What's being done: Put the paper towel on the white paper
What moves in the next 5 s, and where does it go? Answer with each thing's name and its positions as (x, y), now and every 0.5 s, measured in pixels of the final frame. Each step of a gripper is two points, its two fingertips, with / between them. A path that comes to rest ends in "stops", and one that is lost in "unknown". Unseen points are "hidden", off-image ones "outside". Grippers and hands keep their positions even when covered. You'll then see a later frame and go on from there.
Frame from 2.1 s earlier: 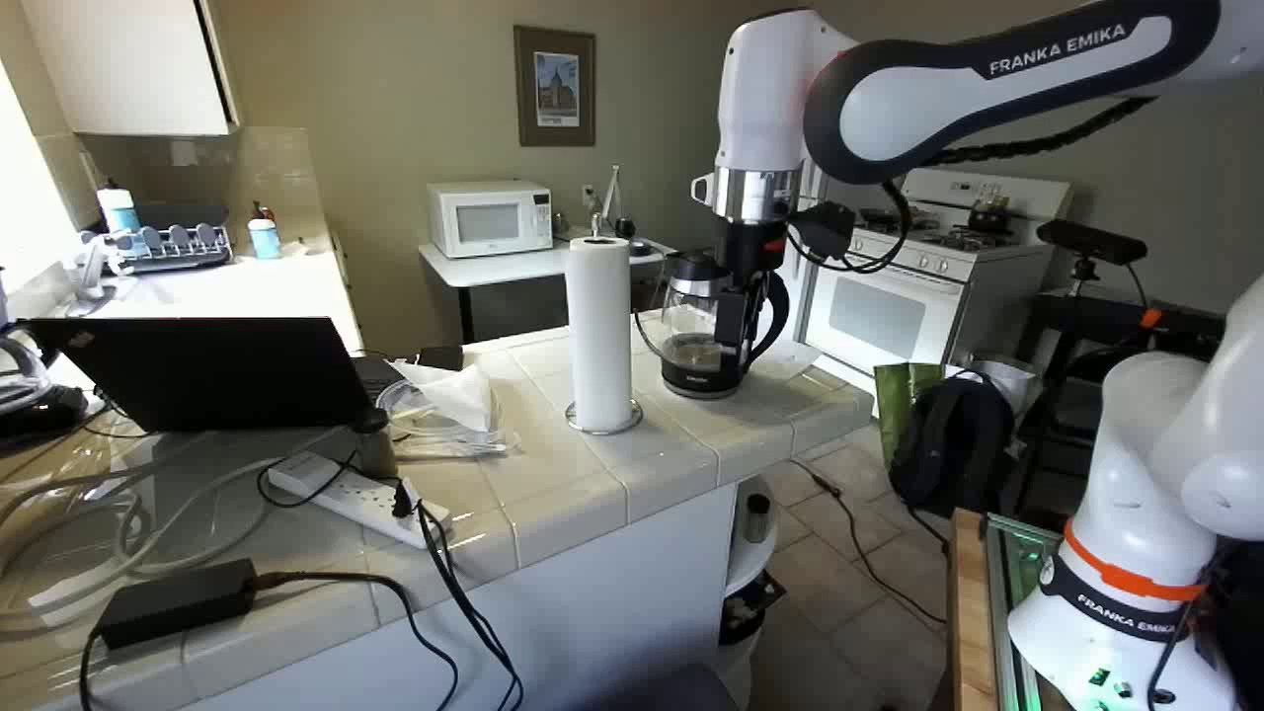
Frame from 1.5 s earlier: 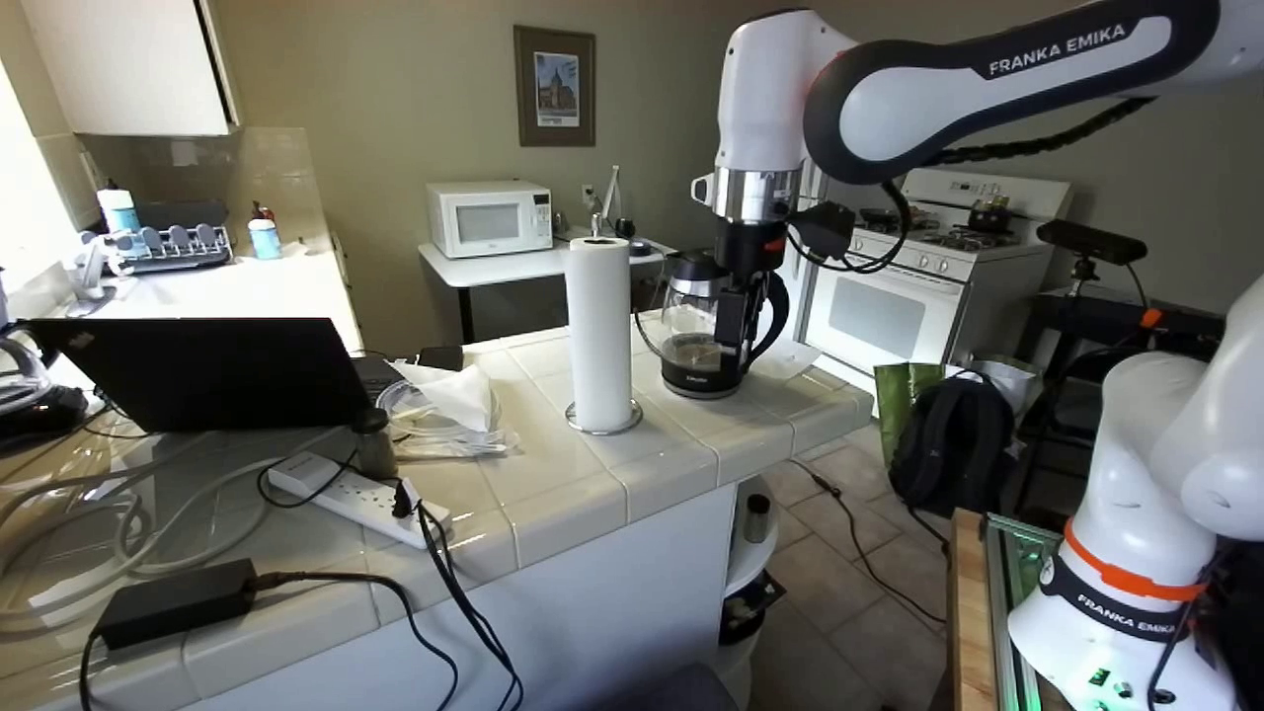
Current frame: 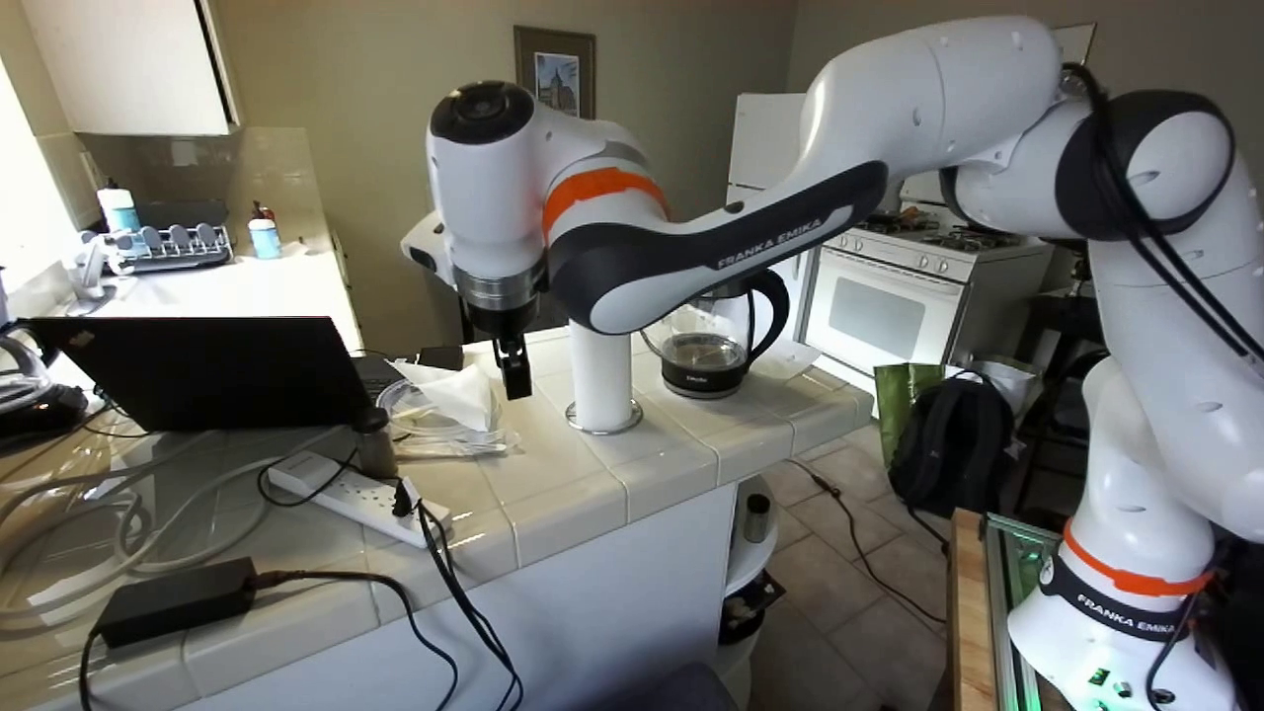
gripper: (500, 333)/(514, 390) (482, 340)/(497, 397) (447, 376)/(463, 433) (456, 431)/(471, 482) (464, 436)/(472, 482) (463, 429)/(467, 470) (464, 437)/(466, 476) (452, 442)/(456, 482) (459, 456)/(468, 493) (460, 471)/(474, 502) (469, 490)/(487, 516)

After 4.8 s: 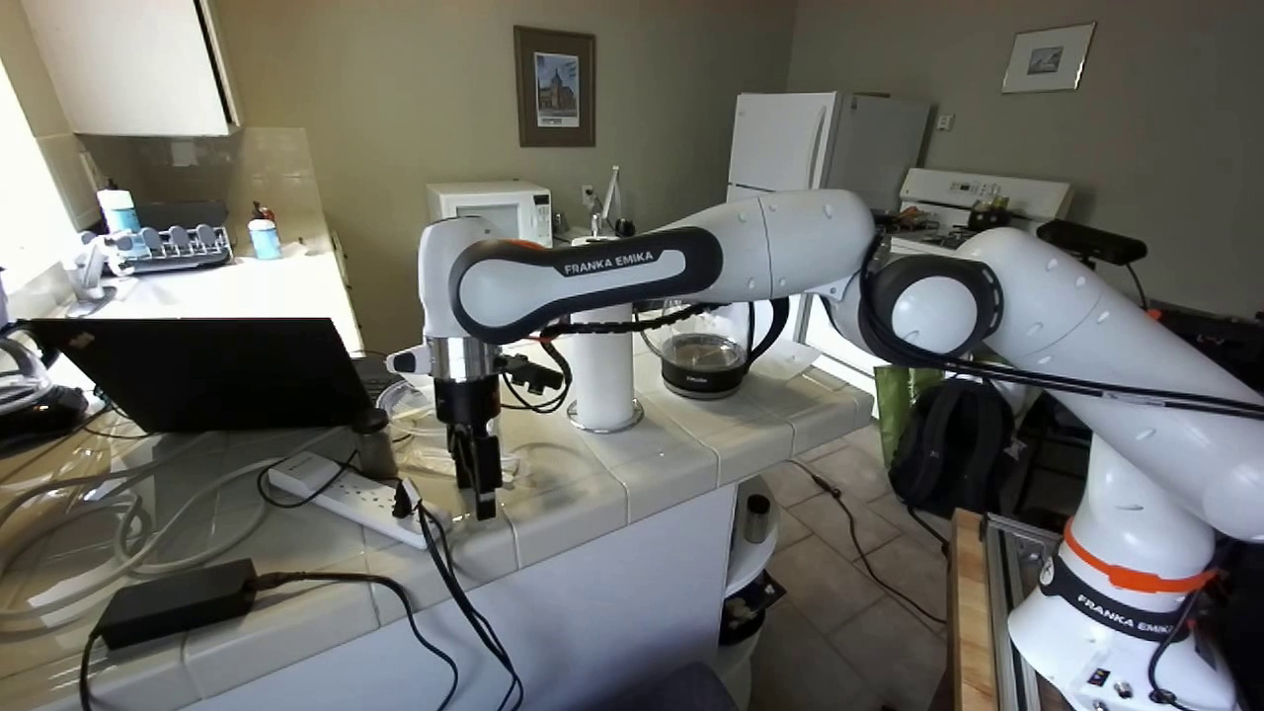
clear plastic packet with white napkin: (464, 464) (468, 466) (468, 466) (468, 466) (468, 466) (461, 470) (476, 456) (506, 413) (541, 358) (603, 299) (716, 255)
gripper: (469, 488)/(487, 514) (462, 468)/(470, 497) (481, 435)/(472, 469) (487, 443)/(471, 483) (475, 444)/(458, 484) (459, 462)/(453, 478) (474, 455)/(471, 462) (476, 427)/(473, 435) (516, 367)/(512, 374) (597, 290)/(593, 297) (715, 244)/(711, 249)

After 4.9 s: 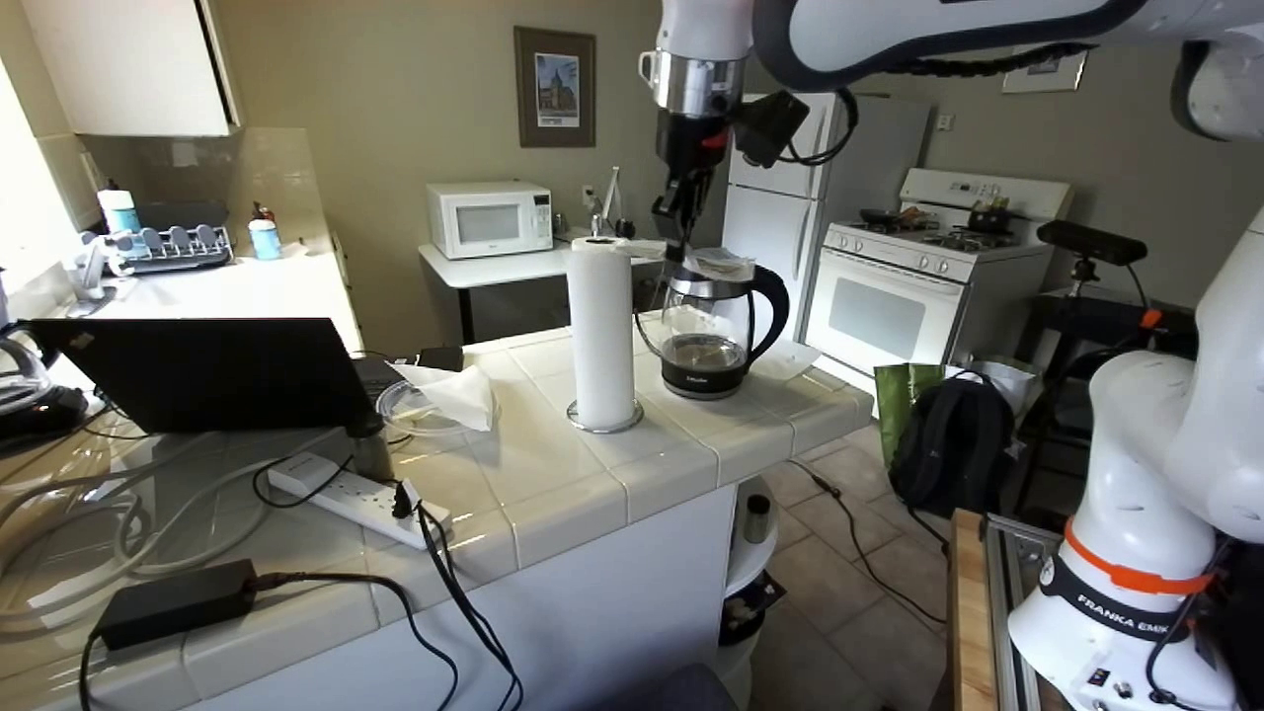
clear plastic packet with white napkin: (683, 257) (807, 251) (833, 259) (852, 267) (835, 272) (785, 274) (754, 276) (751, 278) (746, 287) (740, 309) (733, 334)
gripper: (680, 251)/(676, 257) (805, 245)/(800, 250) (857, 273)/(852, 277) (858, 274)/(852, 278) (847, 262)/(843, 264) (787, 265)/(783, 266) (750, 280)/(745, 281) (750, 281)/(745, 282) (748, 285)/(743, 286) (736, 303)/(732, 304) (728, 325)/(724, 327)

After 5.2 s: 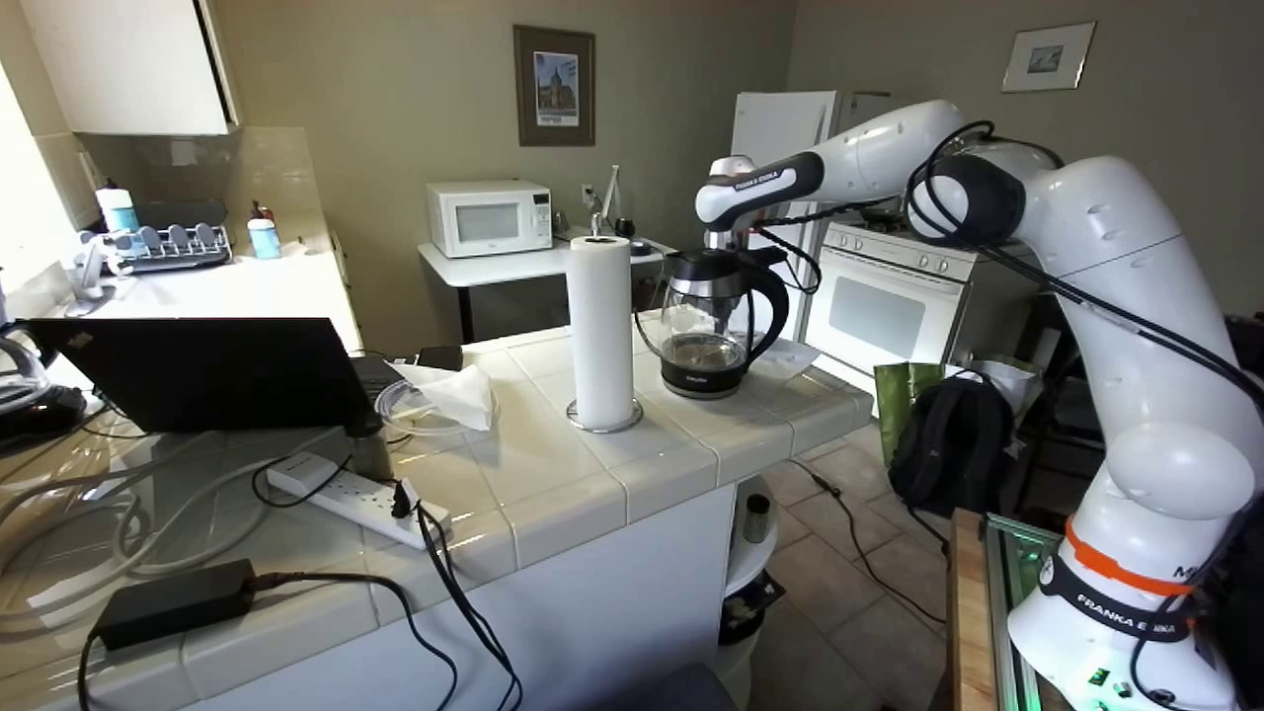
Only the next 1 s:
gripper: (726, 332)/(723, 334) (747, 310)/(733, 315) (781, 246)/(762, 251)

